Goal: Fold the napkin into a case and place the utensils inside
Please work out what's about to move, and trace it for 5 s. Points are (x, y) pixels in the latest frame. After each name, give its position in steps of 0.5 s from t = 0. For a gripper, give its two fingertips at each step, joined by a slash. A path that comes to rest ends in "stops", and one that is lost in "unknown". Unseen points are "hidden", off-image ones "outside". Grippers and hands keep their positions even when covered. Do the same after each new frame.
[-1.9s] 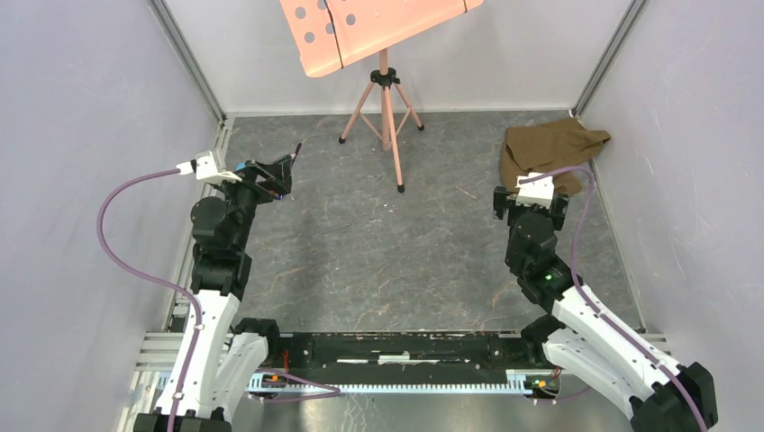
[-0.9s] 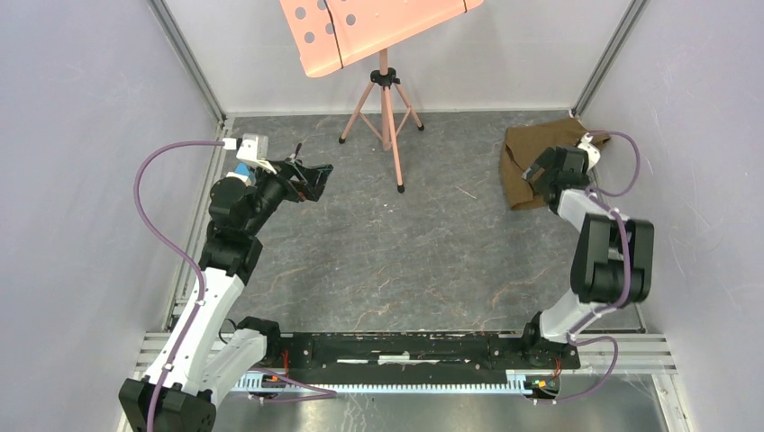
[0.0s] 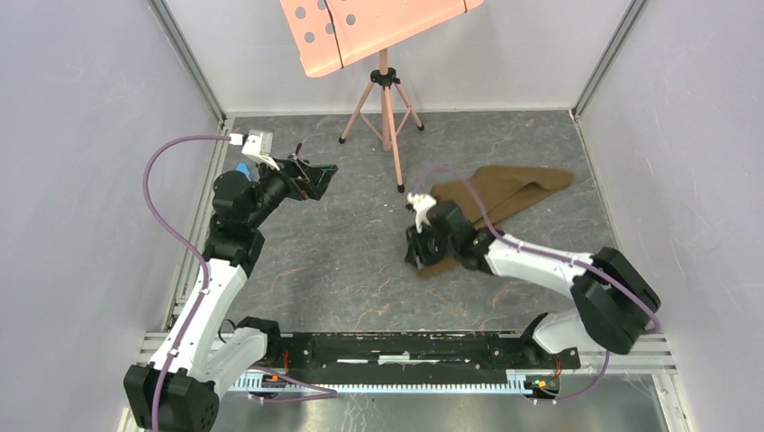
brown cloth napkin: (491, 209) (455, 230) (457, 230) (458, 228) (457, 228) (457, 236) (463, 246) (486, 251) (488, 249) (481, 235) (477, 223)
robot's left gripper: (309, 161)/(334, 165) (346, 221)/(368, 216) (373, 281)/(393, 281) (386, 279)/(391, 279) (375, 212)/(375, 212) (344, 194)/(344, 194) (414, 150)/(417, 153) (406, 179)/(430, 197) (408, 264)/(430, 274) (395, 237)/(421, 240) (394, 231)/(421, 236)
robot's right gripper: (408, 257)/(416, 252) (458, 228)/(480, 226) (423, 233)/(439, 223) (442, 215)/(442, 215) (496, 167)/(496, 167) (549, 170)/(549, 170) (577, 166)/(577, 166) (535, 193)/(562, 193) (453, 180)/(470, 183) (451, 158)/(467, 162) (460, 151)/(481, 155)

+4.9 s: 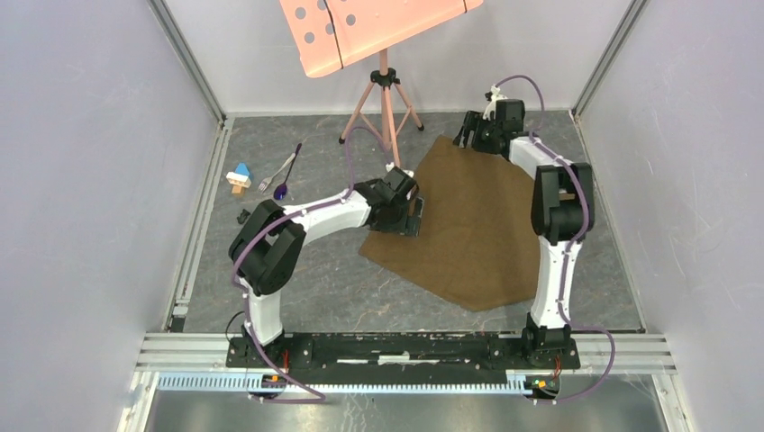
robot's left gripper: (388, 230)/(416, 234) (421, 227)/(444, 235) (415, 230)/(436, 241) stops
robot's right gripper: (455, 143)/(475, 146) (525, 214)/(550, 230) (512, 285)/(533, 307) (506, 271)/(518, 285) (502, 228)/(525, 240) (506, 257)/(533, 269) (505, 256)/(524, 263) (508, 267)/(508, 267) (539, 244)/(539, 244) (530, 259)/(530, 259) (526, 230)/(545, 237)

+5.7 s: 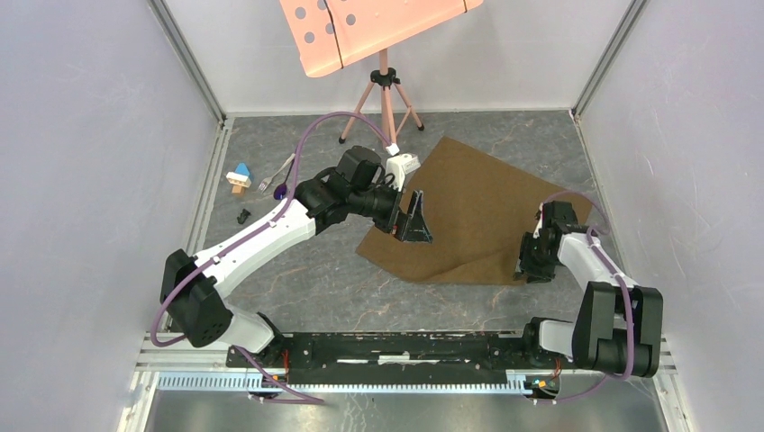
brown cloth napkin: (475, 217) (477, 224) (480, 233) (480, 234) (482, 229) (491, 210) (495, 207) (498, 203) stops
robot's left gripper: (411, 227)/(431, 239) (411, 228)/(431, 240) (412, 229)/(432, 241) (409, 228)/(430, 239) (402, 224)/(425, 237) (395, 223)/(419, 234) (400, 229)/(423, 239) (400, 220)/(423, 230) (398, 217)/(420, 228) (390, 217)/(414, 227) (391, 217)/(415, 227)
robot's right gripper: (515, 277)/(526, 280) (522, 299)/(523, 300) (505, 287)/(528, 294) (489, 215)/(511, 220) (484, 182)/(504, 188) (492, 158)/(513, 159) (489, 164)/(514, 163) (554, 251)/(578, 267) (563, 295)/(576, 313) (561, 281)/(572, 295) (556, 281)/(565, 294)

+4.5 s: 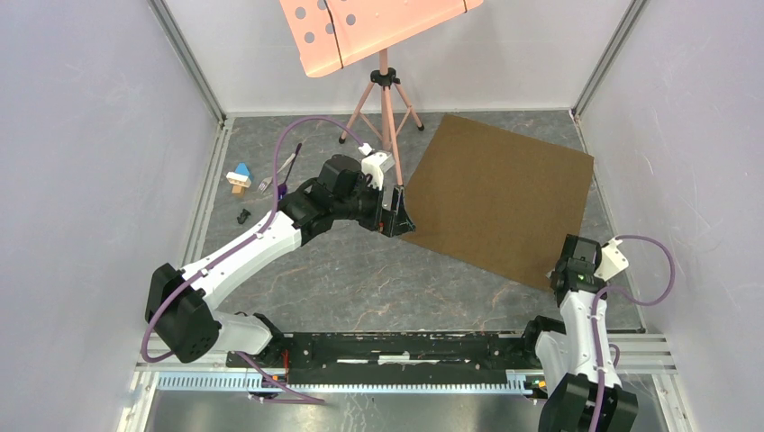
robot's left gripper: (390, 217)/(414, 227) (391, 217)/(415, 227) (391, 217)/(415, 227) (393, 217)/(416, 227) (394, 216)/(417, 226) (393, 215)/(416, 225) (390, 222)/(415, 228) (371, 230)/(397, 221) (381, 249)/(397, 238) (388, 242)/(402, 232) (394, 238)/(399, 235)
robot's right gripper: (561, 281)/(572, 295) (556, 281)/(565, 294) (561, 281)/(569, 294) (552, 284)/(567, 303) (546, 283)/(559, 300) (554, 283)/(557, 288) (559, 288)/(559, 288) (562, 276)/(562, 276) stops

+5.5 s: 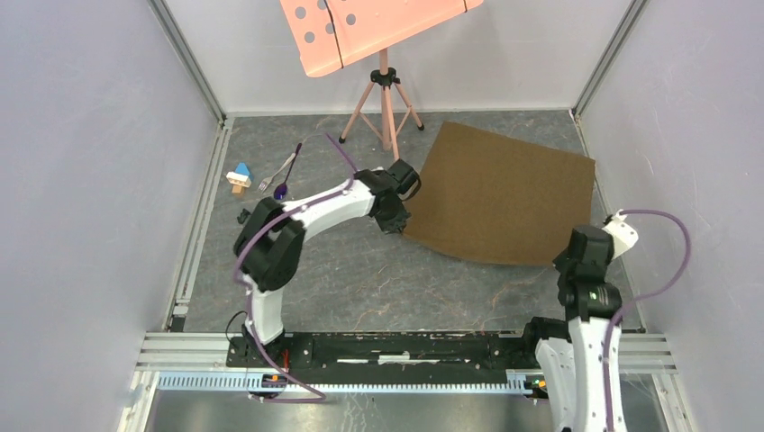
brown cloth napkin: (500, 198) (515, 226) (499, 227) (499, 209) (504, 206) (498, 213) (497, 218) stops
robot's left gripper: (400, 229)/(400, 229) (410, 159)/(410, 159) (474, 92)/(474, 92) (462, 121)/(462, 121) (459, 126)/(459, 126) (437, 178)/(437, 178) (420, 211)/(420, 211) (422, 214)/(422, 214) (420, 222)/(420, 222) (416, 227)/(416, 227) (411, 229)/(414, 228)
robot's right gripper: (572, 257)/(572, 257) (652, 234)/(652, 234) (616, 173)/(616, 173) (595, 154)/(595, 154) (591, 152)/(591, 152) (576, 233)/(576, 233) (570, 259)/(570, 259) (579, 260)/(579, 260) (574, 271)/(574, 271) (574, 272)/(574, 272) (569, 268)/(577, 273)

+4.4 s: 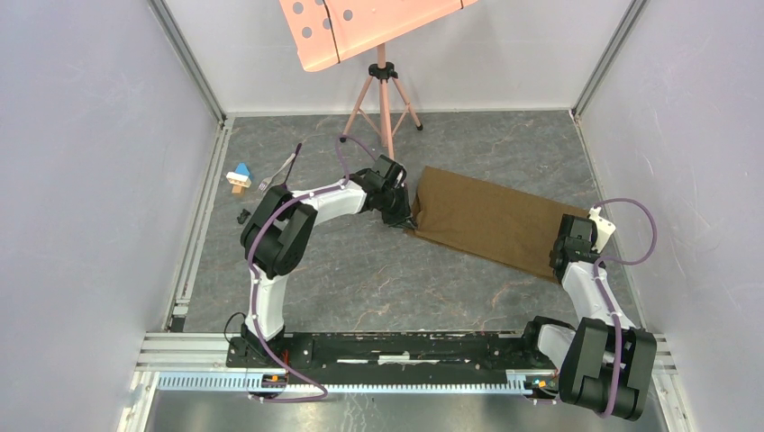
robot's left gripper: (416, 227)/(416, 227) (414, 229)/(414, 229) (401, 219)/(416, 217) (410, 223)/(429, 221) (403, 219)/(426, 219) (398, 227)/(421, 226) (409, 217)/(433, 217) (409, 220)/(432, 220) (412, 218)/(435, 217) (412, 220)/(435, 220) (407, 223)/(429, 222)
robot's right gripper: (574, 272)/(574, 272) (573, 271)/(573, 271) (566, 257)/(587, 272) (543, 251)/(569, 265) (545, 250)/(571, 263) (545, 251)/(571, 264) (543, 251)/(566, 265) (543, 264)/(565, 279) (555, 274)/(570, 287) (560, 278)/(565, 283) (565, 282)/(565, 282)

